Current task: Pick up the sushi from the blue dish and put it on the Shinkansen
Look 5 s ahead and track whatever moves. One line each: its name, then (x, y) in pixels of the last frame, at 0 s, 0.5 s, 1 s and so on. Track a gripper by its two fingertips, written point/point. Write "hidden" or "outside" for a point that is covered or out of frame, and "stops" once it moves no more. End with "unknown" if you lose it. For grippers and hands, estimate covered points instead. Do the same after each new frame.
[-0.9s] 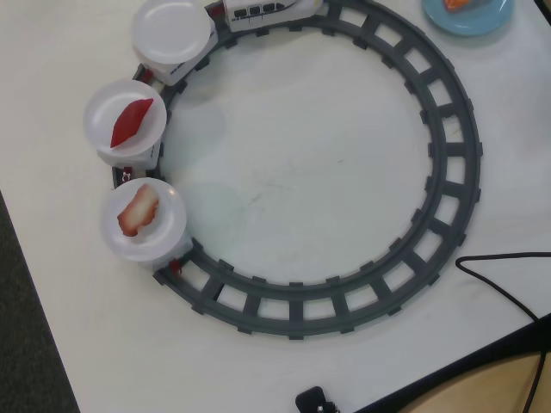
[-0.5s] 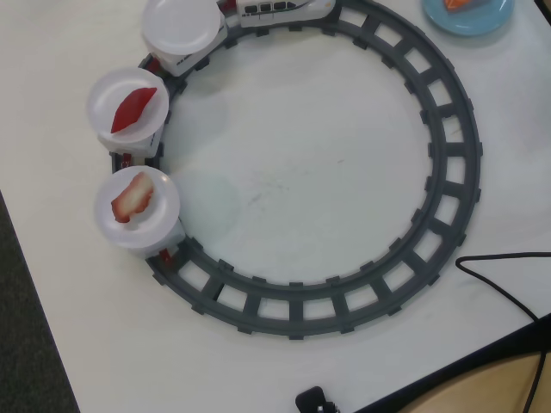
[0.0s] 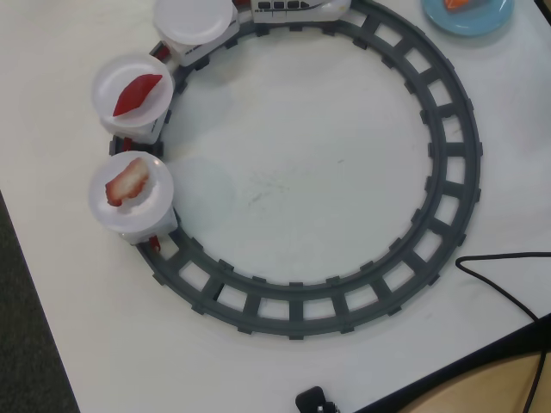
orange salmon sushi: (465, 0) (465, 0) (465, 0) (465, 0) (465, 0) (465, 0) (465, 0) (469, 3) (477, 5) (501, 3) (526, 1)
white toy Shinkansen locomotive: (300, 1) (316, 1) (331, 2) (346, 5) (361, 10) (376, 16) (390, 23) (402, 32) (414, 41) (423, 51) (433, 62)
train car with white plate: (195, 18) (209, 9) (224, 3) (239, 0) (256, 0) (272, 0) (288, 0) (303, 0) (319, 0) (334, 1) (350, 1)
train car with white plate: (133, 96) (140, 82) (149, 68) (158, 55) (170, 42) (181, 31) (194, 20) (208, 12) (223, 5) (238, 3) (253, 1)
train car with white plate: (133, 196) (128, 179) (126, 163) (125, 147) (126, 130) (128, 114) (133, 99) (140, 84) (148, 70) (159, 57) (169, 44)
red tuna sushi: (137, 95) (143, 79) (149, 65) (158, 52) (168, 38) (179, 26) (190, 16) (204, 8) (215, 1) hidden hidden
red and white octopus sushi: (127, 182) (123, 165) (121, 148) (121, 132) (123, 115) (127, 99) (131, 83) (139, 68) (148, 53) (158, 40) (169, 27)

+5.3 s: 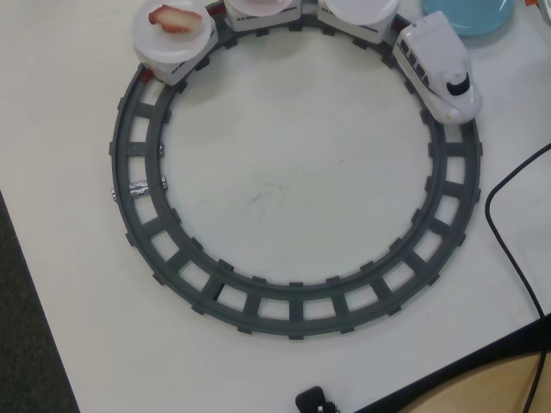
orange salmon sushi: (541, 0) hidden hidden (462, 32) (457, 44) (456, 55) (453, 62) (453, 72) (459, 82) (474, 87) (478, 101)
white toy Shinkansen locomotive: (439, 68) (446, 83) (453, 98) (458, 115) (462, 132) (463, 148) (463, 164) (461, 178) (458, 192) (453, 206) (446, 221)
train car with white plate: (359, 2) (374, 8) (389, 15) (404, 24) (416, 35) (427, 46) (436, 59) (445, 71) (452, 83) (459, 97) (465, 111)
train car with white plate: (263, 0) (279, 0) (294, 0) (310, 0) (326, 0) (342, 0) (357, 1) (371, 6) (384, 12) (397, 20) (410, 30)
train car with white plate: (175, 36) (186, 25) (200, 15) (214, 7) (230, 2) (246, 0) (262, 0) (276, 0) (290, 0) (304, 0) (319, 0)
red tuna sushi: hidden hidden hidden hidden hidden (348, 0) (359, 0) (370, 1) (380, 5) (392, 12) (404, 20)
red and white octopus sushi: (175, 19) (189, 10) (206, 3) (224, 0) (232, 0) hidden hidden hidden hidden hidden hidden
white robot gripper: outside outside outside (469, 41)/(456, 22) (465, 53)/(451, 34) (463, 65)/(450, 46) (461, 71)/(447, 52) (463, 82)/(449, 61) (472, 90)/(455, 65) (498, 89)/(479, 59) (519, 90)/(500, 57)

